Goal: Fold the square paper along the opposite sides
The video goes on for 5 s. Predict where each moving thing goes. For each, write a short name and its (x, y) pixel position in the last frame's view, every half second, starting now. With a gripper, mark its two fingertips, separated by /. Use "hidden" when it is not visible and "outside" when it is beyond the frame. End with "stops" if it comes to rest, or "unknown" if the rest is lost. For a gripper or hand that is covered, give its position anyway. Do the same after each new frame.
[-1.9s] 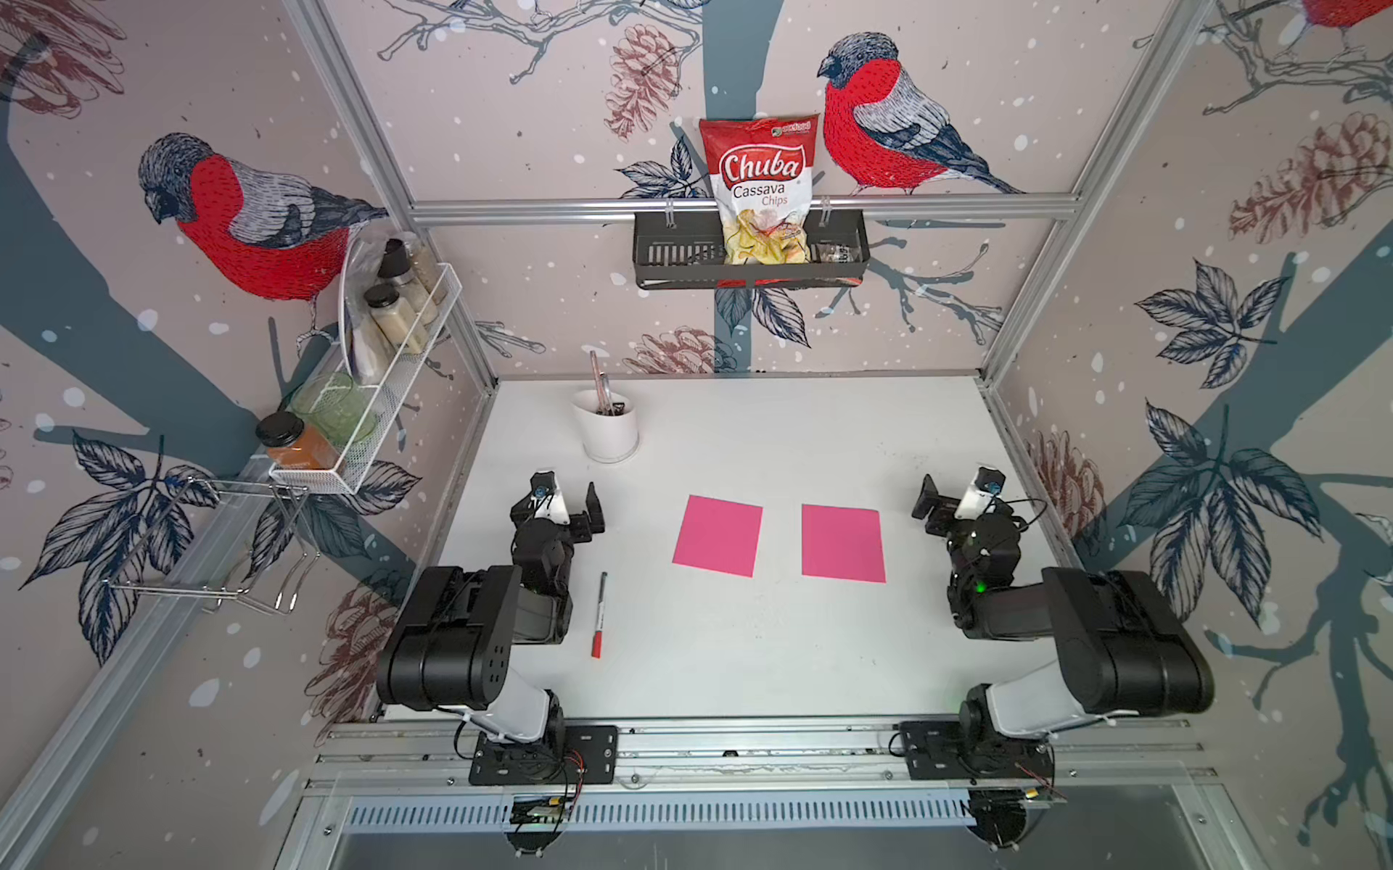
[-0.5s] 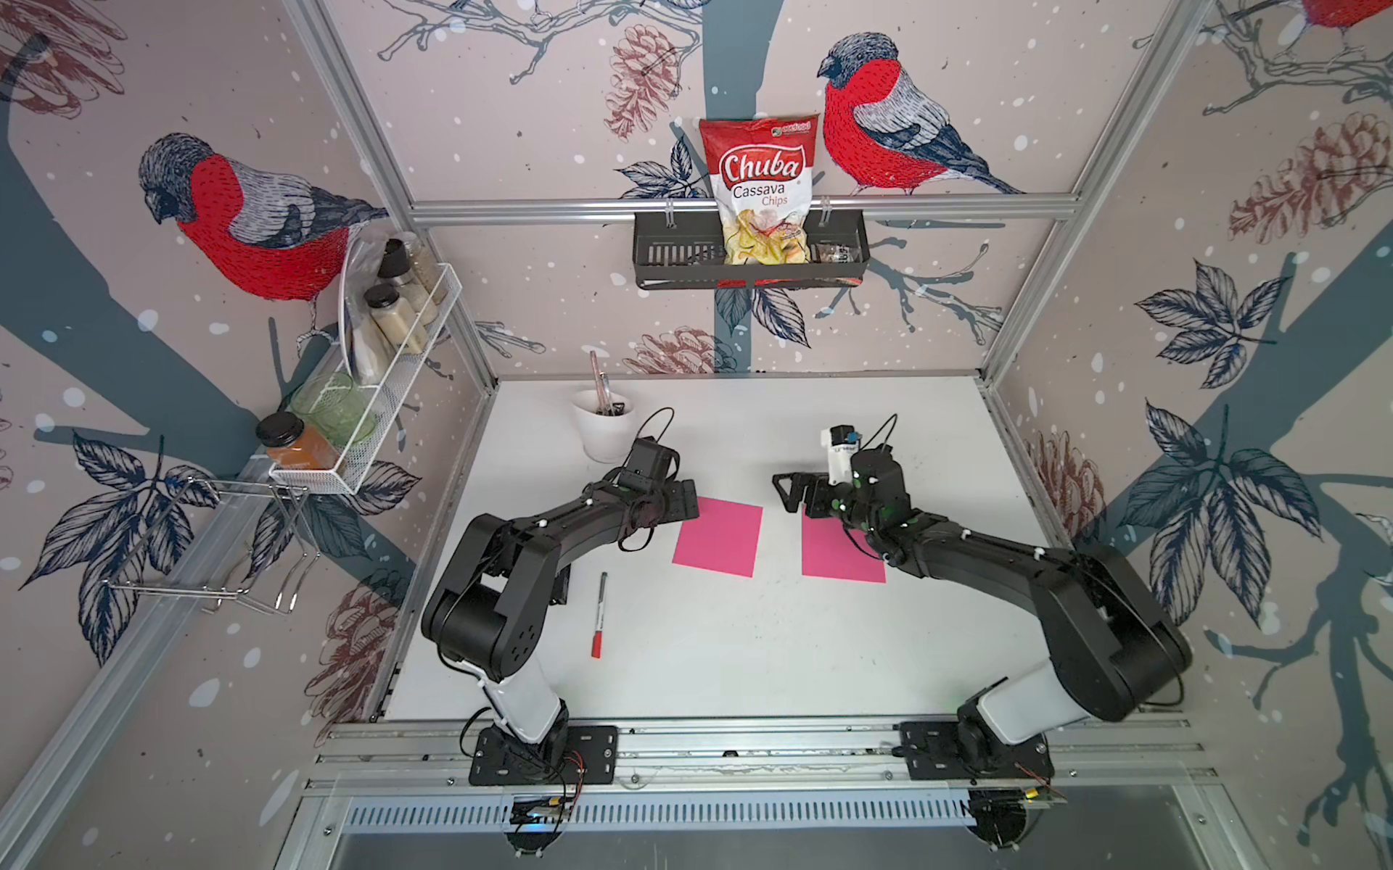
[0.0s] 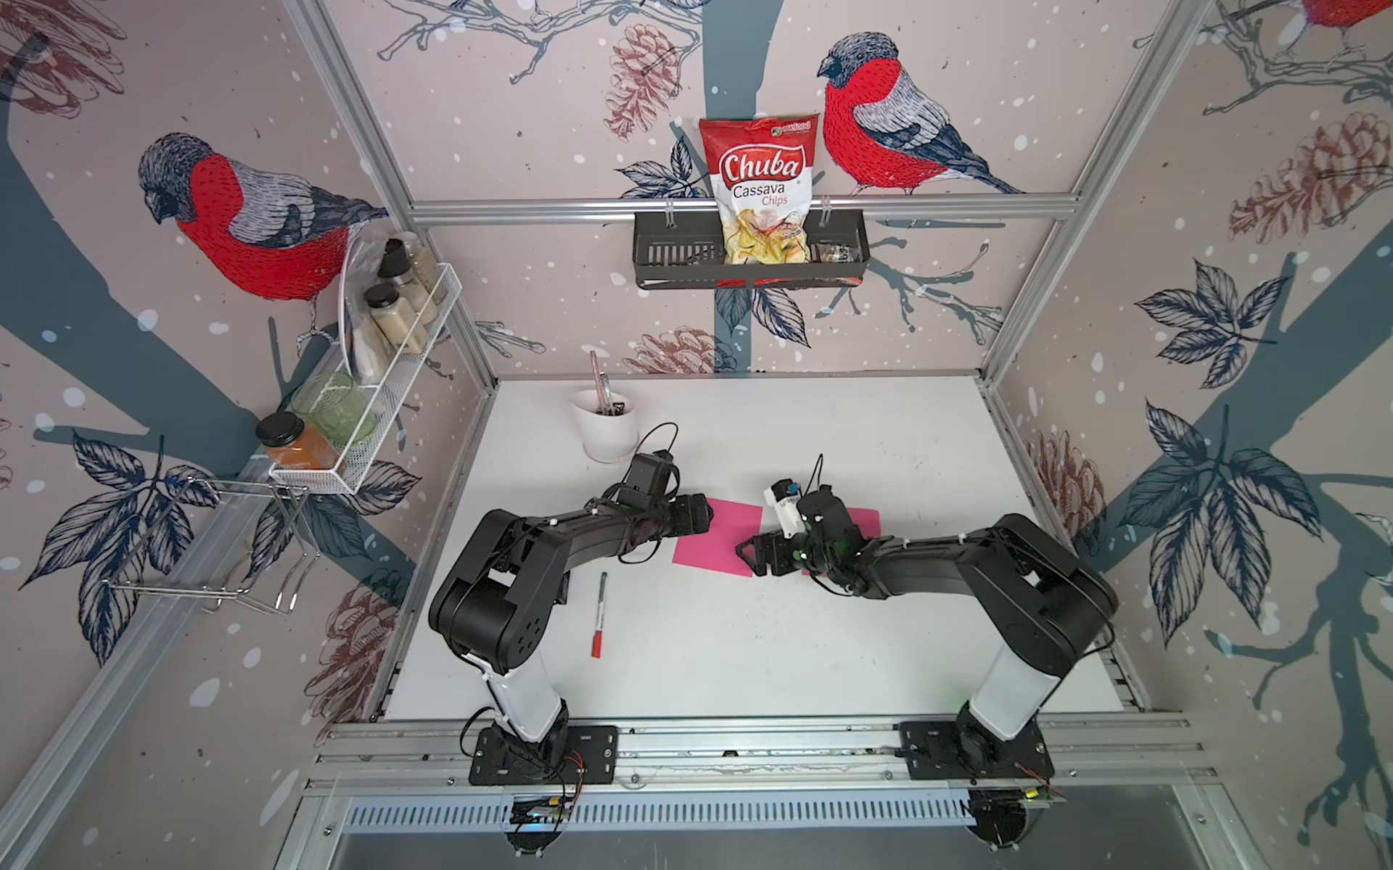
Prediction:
pink square paper: (718, 535) (714, 529) (708, 521) (713, 502) (721, 482) (727, 476) (737, 452) (732, 442) (727, 448) (734, 455) (736, 457)
robot's left gripper: (674, 522)/(712, 517) (677, 524)/(714, 518) (679, 524)/(703, 520) (687, 520)/(700, 516) (705, 467)/(713, 463) (707, 461)/(714, 458) (694, 459)/(711, 452) (695, 468)/(705, 458) stops
robot's right gripper: (737, 551)/(769, 542) (715, 547)/(747, 531) (708, 549)/(739, 531) (734, 513)/(769, 502) (758, 466)/(770, 474) (751, 475)/(752, 479) (759, 435)/(759, 435) (756, 439)/(756, 439) (761, 444)/(762, 444) (773, 450)/(773, 450) (772, 452)/(772, 451)

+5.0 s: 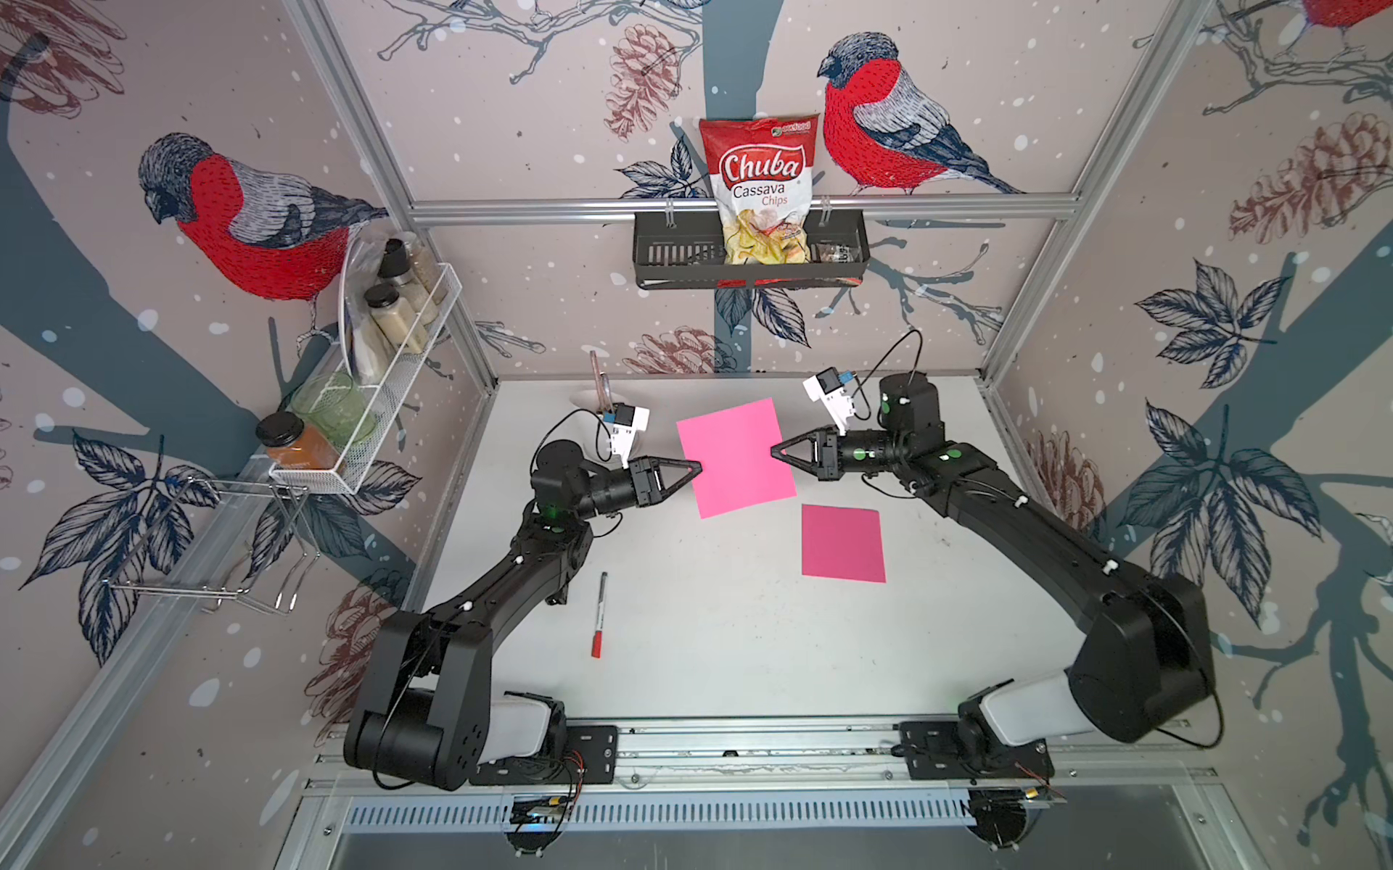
pink square paper: (736, 457) (740, 462) (749, 468) (757, 465) (747, 465) (739, 476) stops
robot's left gripper: (699, 467)/(700, 467) (698, 466)/(698, 466) (724, 460)/(724, 460) (740, 471)/(740, 471) (719, 458)/(719, 458) (720, 466)/(720, 467) (727, 479)/(727, 479) stops
robot's right gripper: (772, 452)/(772, 451) (774, 453)/(775, 453) (790, 450)/(801, 453) (773, 448)/(785, 451) (776, 467)/(777, 454) (754, 487)/(755, 466) (748, 480)/(746, 461) (752, 466)/(749, 453) stops

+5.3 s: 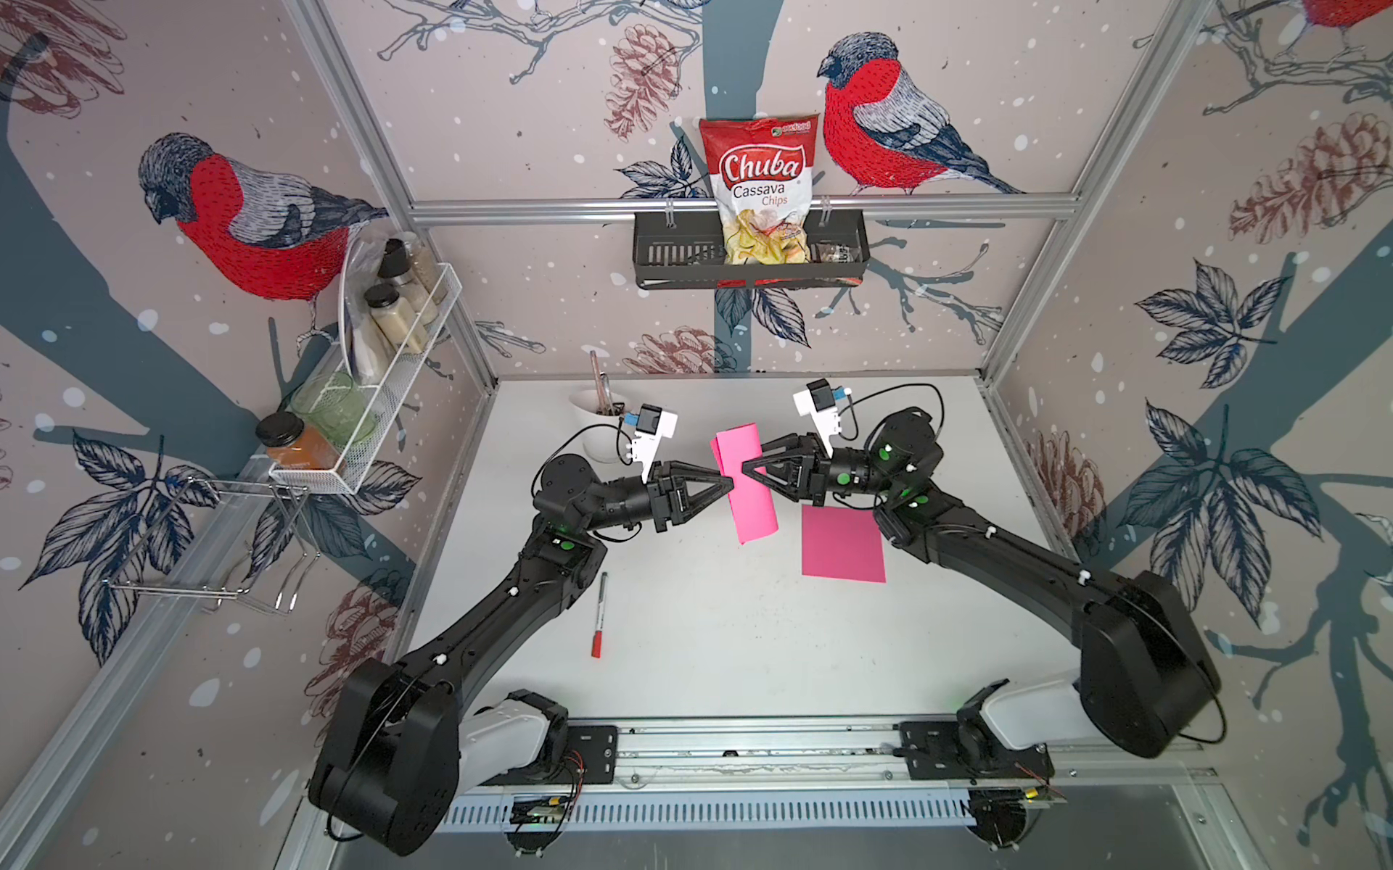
robot's right gripper: (744, 467)/(742, 456) (742, 473)/(741, 462) (742, 472)/(741, 461) (761, 472)/(756, 449) (756, 505)/(745, 480) (754, 499)/(749, 490) (751, 495)/(750, 493) (749, 489)/(748, 487) (749, 483)/(748, 482) (759, 472)/(752, 458) (760, 456)/(758, 453)

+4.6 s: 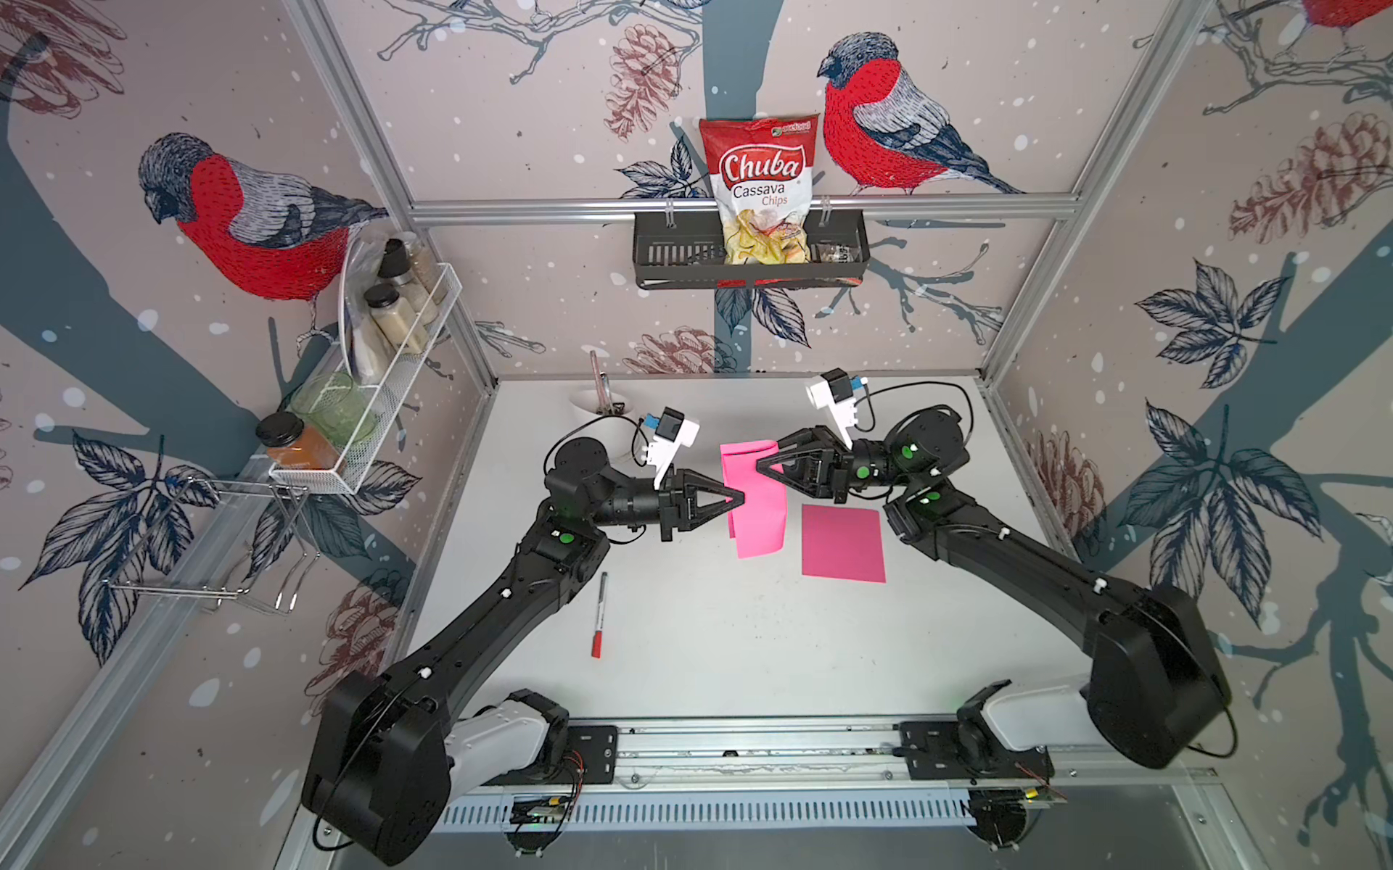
pink square paper: (755, 498) (755, 488) (758, 478) (757, 474) (751, 474) (747, 470) (724, 530) (720, 567) (718, 569) stops
robot's left gripper: (743, 496)/(743, 497) (744, 497)/(744, 497) (748, 477)/(748, 477) (747, 475)/(747, 475) (738, 472)/(738, 472) (734, 474)/(734, 474) (718, 530)/(719, 530) (715, 566)/(716, 566) (714, 563)/(714, 564) (705, 560)/(711, 563) (698, 559)/(710, 563)
robot's right gripper: (758, 464)/(754, 455) (767, 462)/(758, 447) (768, 496)/(761, 475) (768, 494)/(768, 493) (772, 515)/(768, 503) (776, 517)/(771, 496) (771, 540)/(789, 518) (738, 563)/(751, 543) (727, 574)/(737, 561) (722, 571)/(727, 565) (719, 571)/(725, 566)

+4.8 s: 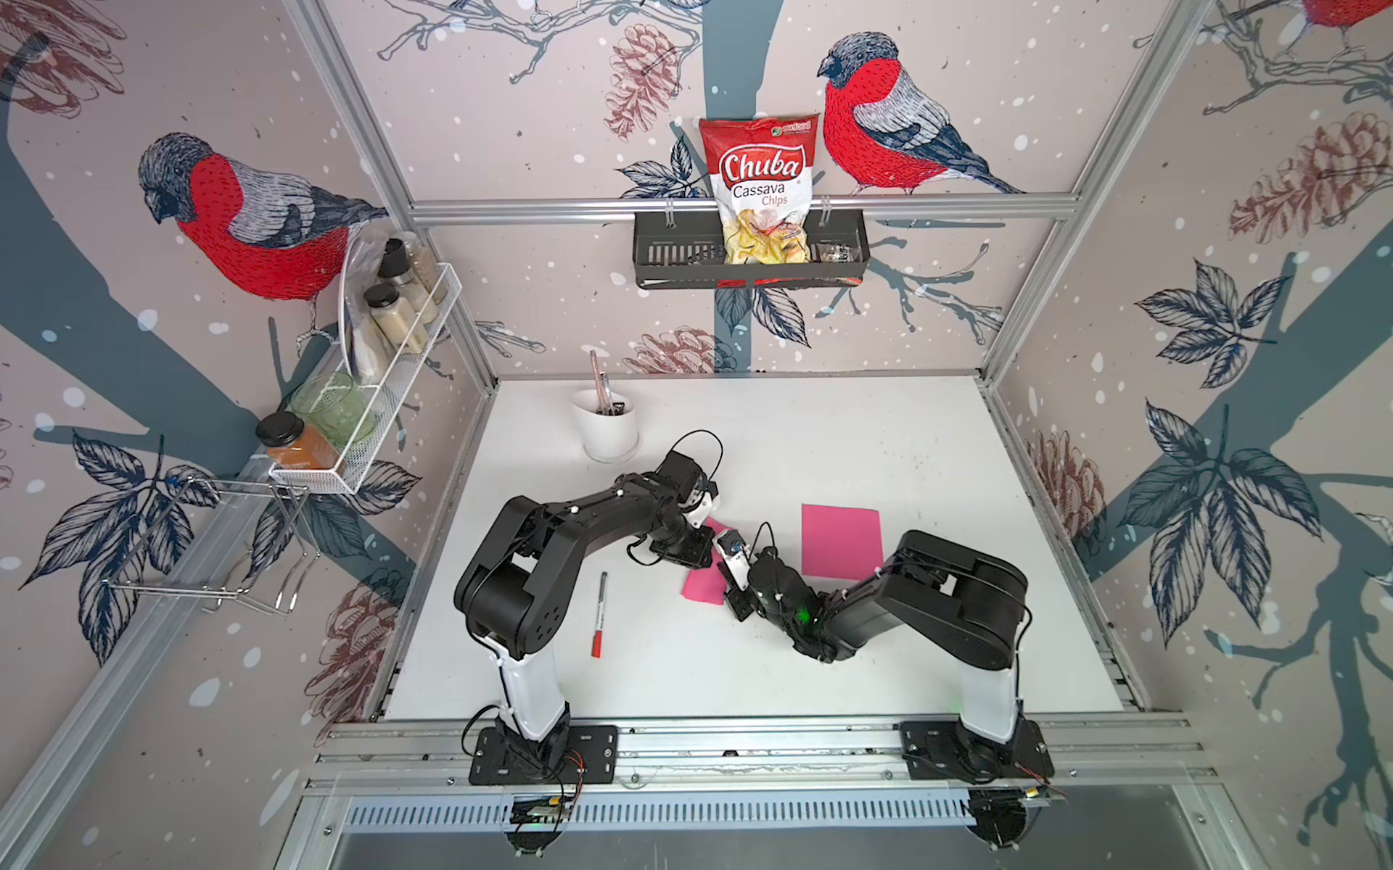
robot's right gripper: (720, 571)/(725, 565) (723, 572)/(729, 567) (727, 544)/(731, 542) (734, 529)/(735, 528) (738, 516)/(739, 515) (710, 562)/(710, 561) (730, 564)/(730, 563) (712, 573)/(712, 573) (699, 585)/(699, 584) (707, 591)/(707, 590) (703, 571)/(704, 569)

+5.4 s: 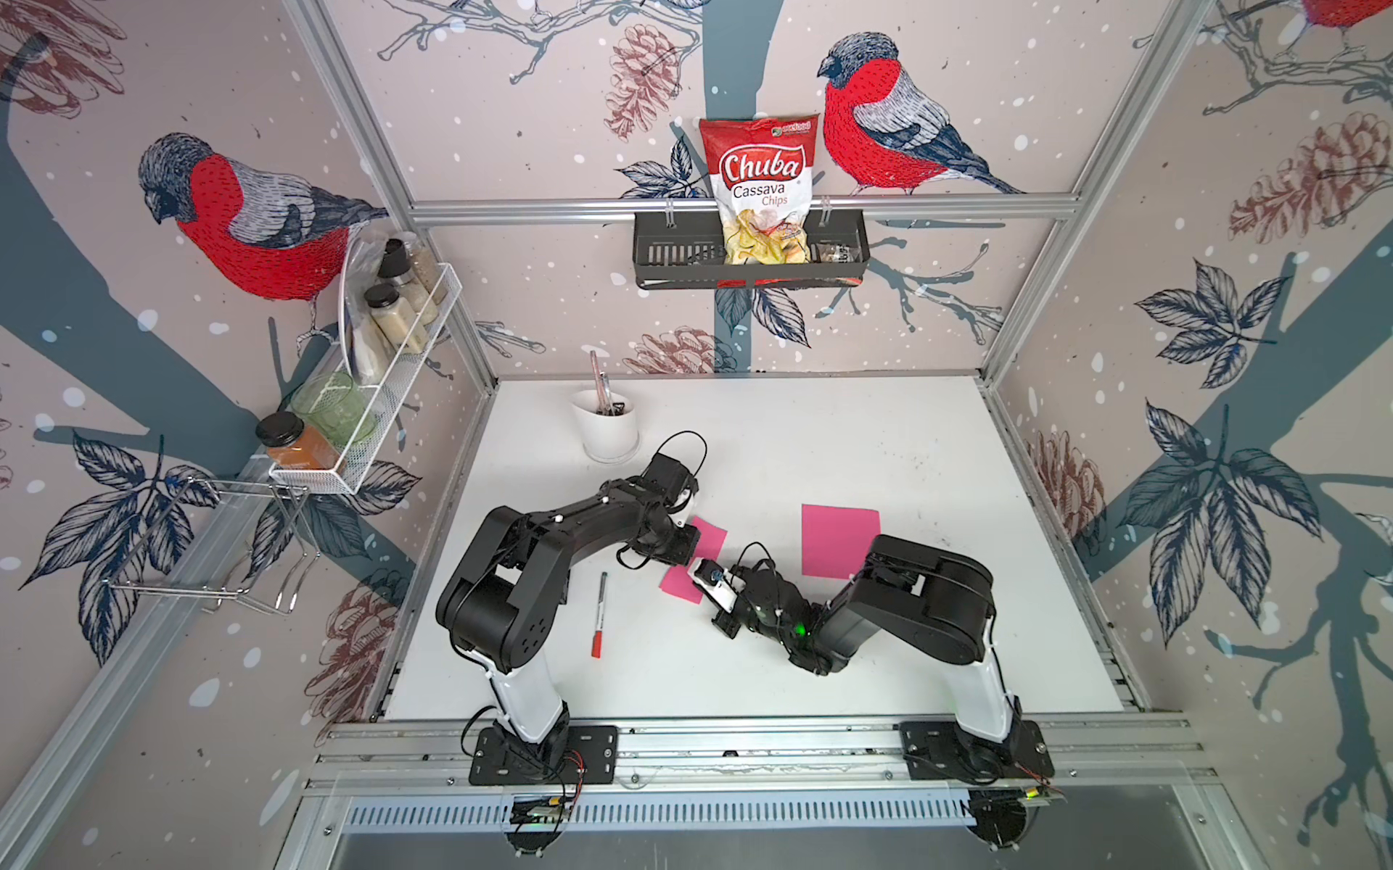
robot's right gripper: (695, 585)/(696, 584) (693, 597)/(694, 596) (719, 572)/(719, 571) (722, 563)/(723, 562) (742, 551)/(742, 551) (770, 536)/(771, 536) (718, 562)/(719, 561) (704, 581)/(705, 580) (695, 594)/(695, 593) (688, 605)/(688, 604) (731, 535)/(732, 535)

